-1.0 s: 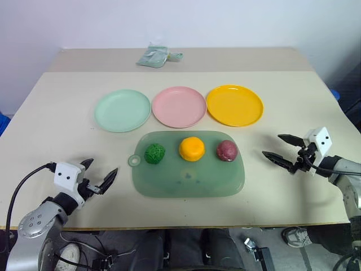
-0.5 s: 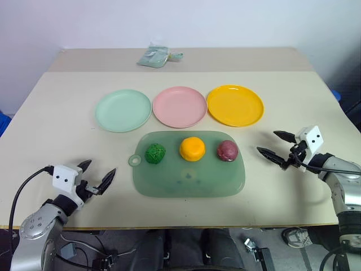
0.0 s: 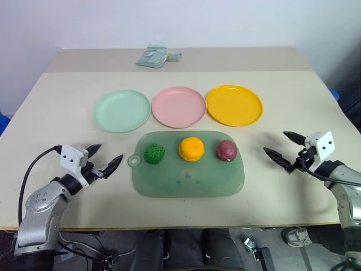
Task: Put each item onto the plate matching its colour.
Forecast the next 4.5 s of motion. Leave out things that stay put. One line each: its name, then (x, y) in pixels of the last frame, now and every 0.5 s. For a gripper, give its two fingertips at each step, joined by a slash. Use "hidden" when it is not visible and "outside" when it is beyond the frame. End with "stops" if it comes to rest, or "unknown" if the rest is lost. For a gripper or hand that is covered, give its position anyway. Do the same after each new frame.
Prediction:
green leafy vegetable ball: (155, 154) (157, 153) (157, 149) (118, 111) (112, 117) (115, 116) (109, 119) stops
yellow-orange fruit: (192, 149) (195, 149) (195, 149) (195, 149) (195, 149) (192, 135) (241, 108) stops
purple-red round fruit: (227, 151) (230, 151) (230, 151) (230, 151) hidden hidden (226, 150) (228, 151) (203, 128) (178, 105)
left gripper: (102, 145)/(124, 154) (148, 143)/(162, 164) (155, 141)/(166, 152) (113, 107)/(129, 107) (105, 111)/(129, 123) (156, 147)/(170, 169) (166, 150)/(180, 173) (164, 150)/(179, 173) (146, 144)/(164, 162) (127, 138)/(150, 152)
right gripper: (283, 132)/(263, 147) (257, 146)/(244, 171) (237, 145)/(223, 168) (211, 121)/(196, 145) (199, 130)/(186, 153) (199, 125)/(184, 143) (241, 98)/(228, 108) (232, 130)/(221, 150) (214, 113)/(200, 130) (197, 95)/(180, 110)

